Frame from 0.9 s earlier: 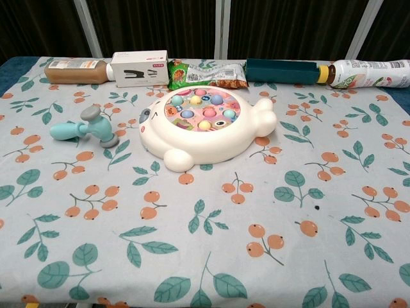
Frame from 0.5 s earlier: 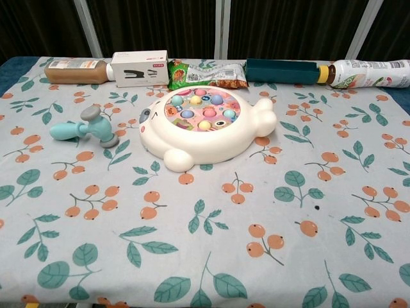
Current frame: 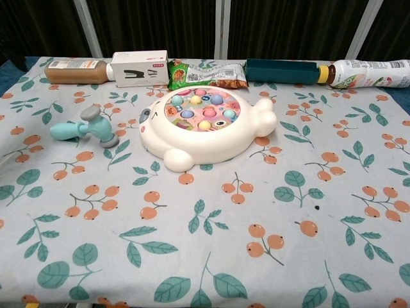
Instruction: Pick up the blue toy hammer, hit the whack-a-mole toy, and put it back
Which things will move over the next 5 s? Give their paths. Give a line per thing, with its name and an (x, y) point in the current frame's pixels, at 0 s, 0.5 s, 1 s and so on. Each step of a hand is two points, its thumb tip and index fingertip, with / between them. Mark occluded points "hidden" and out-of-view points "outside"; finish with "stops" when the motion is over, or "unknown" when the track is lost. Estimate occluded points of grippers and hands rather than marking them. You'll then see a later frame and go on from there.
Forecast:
blue toy hammer: (87, 128) (87, 128) (87, 128) (87, 128) (87, 128) (87, 128) (88, 126) (86, 115) (102, 100) (144, 90) (156, 90)
robot hand: (1, 91)/(26, 71) (54, 119)/(73, 99) (79, 137)/(96, 112) (85, 137)/(99, 114) (88, 136)/(101, 116) (89, 136)/(99, 118) (92, 133)/(98, 117) (93, 122)/(97, 107) (107, 107)/(112, 90) (148, 97)/(156, 79) (163, 97)/(174, 80)

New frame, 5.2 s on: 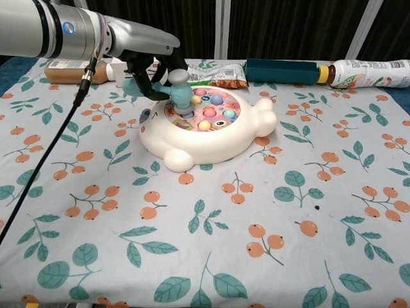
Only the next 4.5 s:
blue toy hammer: (161, 90) (174, 86) (189, 91) (186, 87) (133, 81) (82, 115) (83, 120) stops
robot hand: (168, 98)/(181, 81) (182, 93)/(194, 76) (197, 98)/(209, 82) (194, 95)/(207, 78) (141, 89)/(151, 73) (90, 121)/(97, 105) (91, 127)/(97, 112) (88, 133)/(102, 114) (68, 115)/(90, 82) outside

